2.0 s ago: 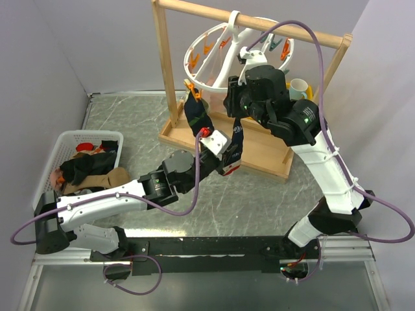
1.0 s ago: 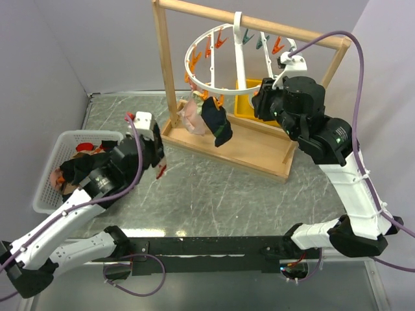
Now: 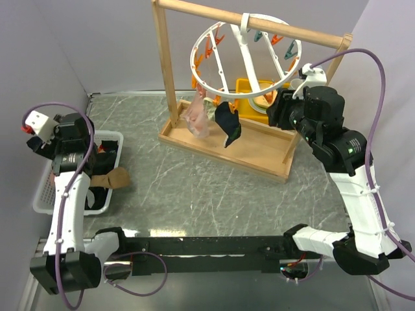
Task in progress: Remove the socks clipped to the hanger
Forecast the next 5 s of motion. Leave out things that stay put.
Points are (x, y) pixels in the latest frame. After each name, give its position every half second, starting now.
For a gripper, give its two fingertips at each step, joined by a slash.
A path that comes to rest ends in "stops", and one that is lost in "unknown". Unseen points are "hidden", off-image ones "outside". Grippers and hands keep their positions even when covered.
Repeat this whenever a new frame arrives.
navy patterned sock with red and white toe: (41, 146) hidden (79, 167) stops
dark navy sock with green trim: (228, 123) (222, 122) (216, 120) (217, 121) (223, 121) (219, 117) (216, 122) (224, 126) (232, 134) (237, 139) (216, 149)
pale green sock: (211, 108) (208, 102) (206, 99) (205, 100) (206, 103) (205, 101) (205, 99) (207, 102) (212, 108) (216, 111) (223, 114)
pink underwear: (197, 115) (207, 106) (227, 95) (216, 98) (210, 102) (209, 102) (224, 94) (218, 98) (205, 106) (197, 111) (203, 116)
robot's left gripper: (53, 151)/(66, 132) (111, 119)/(130, 110) (185, 119)/(198, 123) (201, 119)/(211, 123) (225, 131)/(225, 131) (215, 126)/(230, 130) (210, 128)/(224, 129) (231, 133)/(231, 133) (239, 144)/(239, 144) (242, 146)/(242, 146) (229, 158)/(229, 158)
robot's right gripper: (268, 109)/(284, 109) (267, 117)/(286, 116) (258, 118)/(278, 117) (258, 117)/(278, 117) (253, 118)/(272, 117) (250, 118)/(270, 115) (252, 119)/(272, 116) (245, 119)/(264, 114) (227, 114)/(247, 108) (229, 106)/(240, 103) (236, 104)/(244, 102)

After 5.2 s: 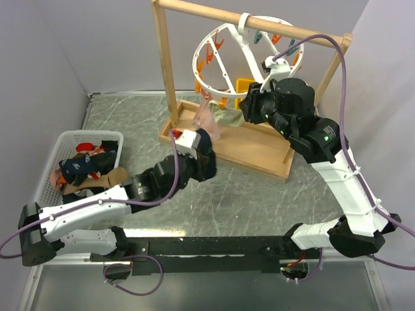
dark navy sock with green trim: (206, 154) (119, 139) (85, 153) (57, 165) stops
pale green sock: (227, 115) (237, 117) (246, 118) (251, 119) (248, 118) (247, 118) (247, 117) (243, 118) (237, 123) (237, 125) (237, 127)
pink underwear: (206, 119) (207, 124) (214, 126) (217, 128) (213, 130) (217, 127) (217, 126) (215, 123) (211, 115) stops
robot's left gripper: (207, 156)/(207, 156) (112, 129)/(112, 129) (60, 145)/(72, 132) (101, 125)/(120, 115) (167, 127)/(181, 131) (214, 134)/(227, 145) (233, 121)/(247, 129) (241, 123)/(241, 123) (237, 129)/(237, 129) (238, 133)/(238, 133) (238, 134)/(238, 134)
robot's right gripper: (241, 103)/(249, 102) (258, 101)/(267, 100) (270, 102)/(279, 102) (273, 103)/(282, 103) (269, 104)/(279, 104) (268, 105)/(277, 105) (267, 105)/(277, 105) (261, 114)/(279, 113) (250, 124)/(268, 117) (230, 119)/(246, 113) (228, 110)/(240, 105)

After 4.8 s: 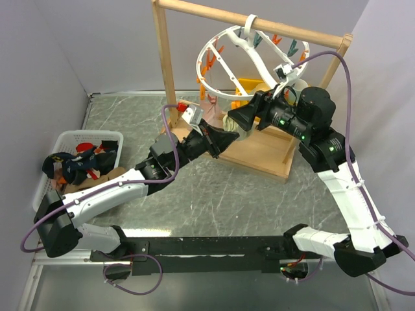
pale green sock: (237, 126) (237, 127) (239, 138) (208, 140) (157, 124) (128, 122) (117, 120) hidden hidden (104, 135) hidden
pink underwear: (211, 116) (212, 115) (210, 115) (216, 124) (224, 133) (221, 130) (224, 135) stops
robot's left gripper: (239, 134)/(239, 134) (239, 135)/(239, 135) (243, 142)/(243, 142) (217, 152)/(217, 152) (152, 128)/(152, 128) (133, 127)/(133, 127) (116, 122)/(116, 122) (106, 130)/(106, 130) (94, 142)/(115, 130) (122, 142)/(141, 137) (134, 151)/(152, 153)
robot's right gripper: (229, 112)/(243, 106) (230, 108)/(237, 106) (232, 106)/(237, 104) (245, 106)/(251, 105) (266, 105)/(279, 104) (272, 119)/(296, 116) (263, 143)/(286, 140) (265, 150)/(288, 147) (267, 153)/(290, 150) (260, 172)/(281, 169) (260, 182)/(280, 183)

